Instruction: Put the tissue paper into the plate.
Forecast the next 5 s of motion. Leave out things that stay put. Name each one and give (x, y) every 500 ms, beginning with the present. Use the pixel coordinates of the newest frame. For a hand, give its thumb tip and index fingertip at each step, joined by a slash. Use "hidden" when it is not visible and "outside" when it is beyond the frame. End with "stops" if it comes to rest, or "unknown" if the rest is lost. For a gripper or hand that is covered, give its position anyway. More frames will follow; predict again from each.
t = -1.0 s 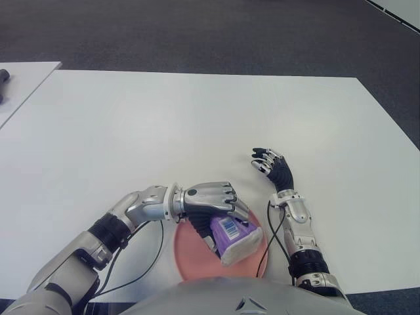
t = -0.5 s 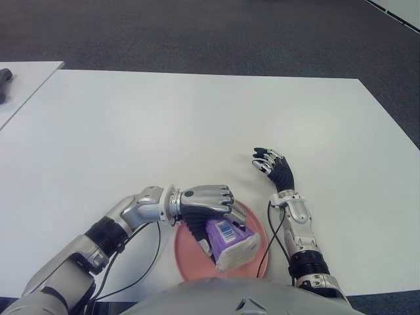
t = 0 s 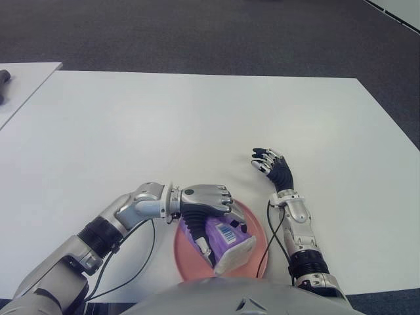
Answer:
purple tissue pack: (217, 239) (215, 237) (213, 236) (212, 232) (214, 225) (215, 230) stops
left robot hand: (213, 266)/(245, 231) (213, 264)/(248, 226) (213, 262)/(252, 221) (214, 256)/(255, 212) (220, 235)/(254, 193) (224, 226)/(254, 185) (223, 227)/(255, 185) (215, 201)/(243, 158) (195, 118)/(204, 76) (176, 91)/(163, 66) (176, 105)/(162, 85)

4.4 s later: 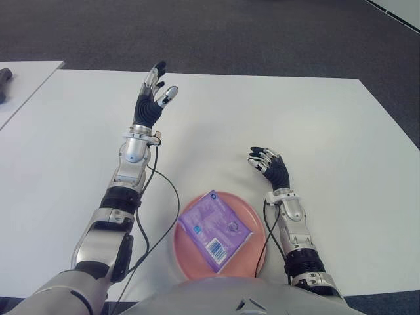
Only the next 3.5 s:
left robot hand: (177, 88)/(163, 62) (176, 102)/(162, 81) (176, 117)/(160, 100) (179, 130)/(163, 116) (185, 139)/(170, 126) (185, 143)/(172, 131) stops

